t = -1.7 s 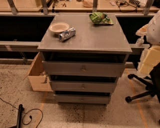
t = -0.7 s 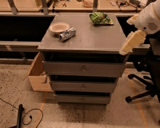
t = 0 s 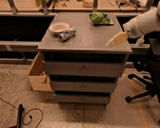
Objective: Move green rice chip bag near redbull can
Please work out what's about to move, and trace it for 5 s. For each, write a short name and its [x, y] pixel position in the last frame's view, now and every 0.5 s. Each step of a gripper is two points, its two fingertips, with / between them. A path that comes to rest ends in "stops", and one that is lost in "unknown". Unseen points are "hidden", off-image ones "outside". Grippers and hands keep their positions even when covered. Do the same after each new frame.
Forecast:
robot gripper: [108, 46]/[107, 44] [106, 42]/[106, 40] [105, 38]/[105, 36] [103, 33]/[104, 31] [99, 29]/[101, 25] [97, 25]/[100, 20] [94, 24]/[99, 17] [92, 23]/[97, 17] [91, 22]/[96, 17] [92, 20]/[95, 18] [93, 18]/[95, 17]

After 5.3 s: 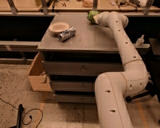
robot gripper: [94, 17]/[95, 16] [99, 17]/[100, 16] [100, 18]/[104, 16] [98, 21]/[104, 17] [95, 25]/[102, 18] [94, 26]/[100, 19] [93, 25]/[100, 18] [94, 24]/[101, 18] [95, 24]/[102, 19] [97, 23]/[101, 20] [100, 22]/[101, 21]

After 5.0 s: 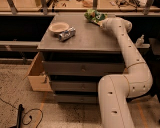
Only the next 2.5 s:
robot gripper: [100, 22]/[101, 21] [98, 23]/[101, 21] [98, 23]/[101, 21] [97, 24]/[101, 21] [95, 24]/[101, 20] [94, 25]/[101, 20]

